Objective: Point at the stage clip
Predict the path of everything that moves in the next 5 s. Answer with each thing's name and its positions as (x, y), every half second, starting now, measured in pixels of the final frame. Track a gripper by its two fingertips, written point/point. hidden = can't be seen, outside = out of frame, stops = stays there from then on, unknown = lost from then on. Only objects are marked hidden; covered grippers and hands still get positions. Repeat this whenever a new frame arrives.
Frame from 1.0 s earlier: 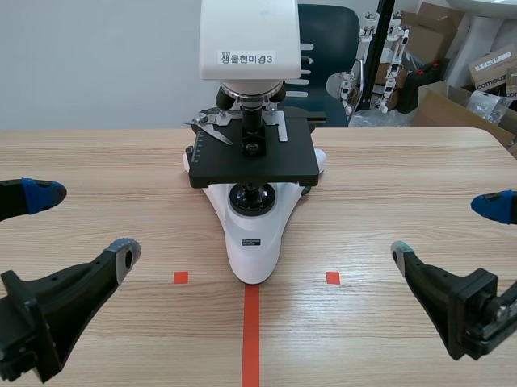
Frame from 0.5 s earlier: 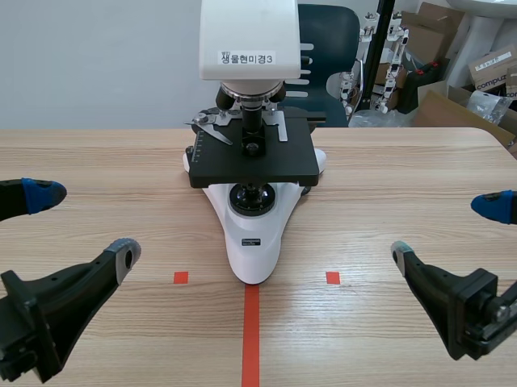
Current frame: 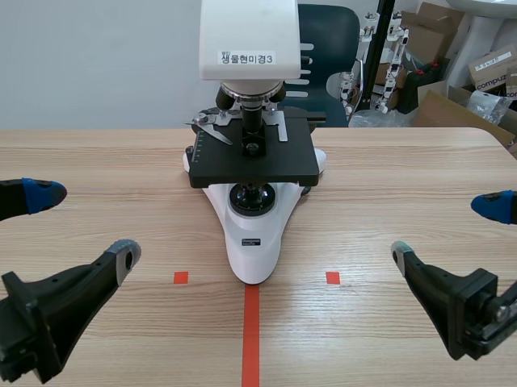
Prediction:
robot's left gripper: (60, 196)/(125, 240) (67, 194)/(116, 235) (84, 155)/(89, 162) (78, 154)/(79, 156) (123, 137)/(123, 137) (157, 138)/(157, 138) (158, 116)/(158, 116) (168, 121)/(168, 121) stops

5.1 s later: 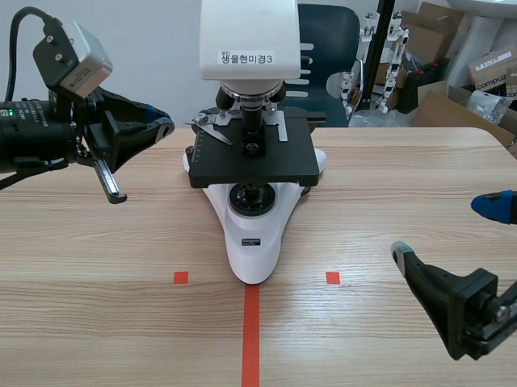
robot's left gripper: (167, 122)/(167, 122) (167, 125)/(167, 125) (167, 125)/(167, 125) (167, 125)/(167, 125) (167, 125)/(167, 125) (153, 104)/(181, 147) (142, 92)/(182, 141) (54, 139)/(113, 186) (21, 162)/(92, 206) outside/(76, 224) (16, 212)/(102, 267)

